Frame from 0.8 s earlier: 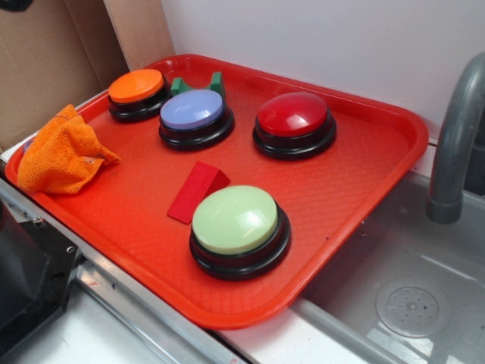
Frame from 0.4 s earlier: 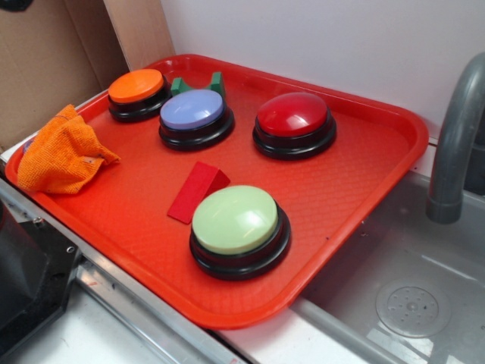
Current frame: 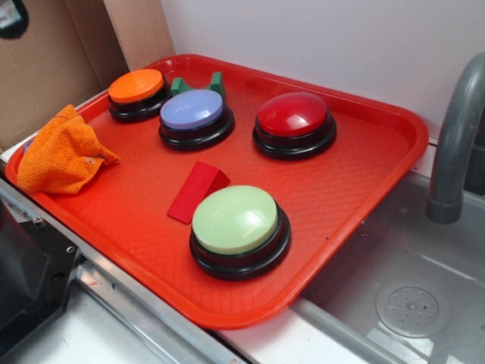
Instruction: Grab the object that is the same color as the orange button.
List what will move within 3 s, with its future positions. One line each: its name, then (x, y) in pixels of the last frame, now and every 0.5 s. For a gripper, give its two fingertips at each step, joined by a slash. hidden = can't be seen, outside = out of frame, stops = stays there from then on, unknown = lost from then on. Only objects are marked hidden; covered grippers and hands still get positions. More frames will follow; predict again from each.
robot's right gripper: outside/(19, 37) outside/(16, 84) (15, 105)/(51, 119) (48, 131)/(80, 147) (66, 150)/(95, 165) (70, 153)/(88, 163) (72, 154)/(85, 161)

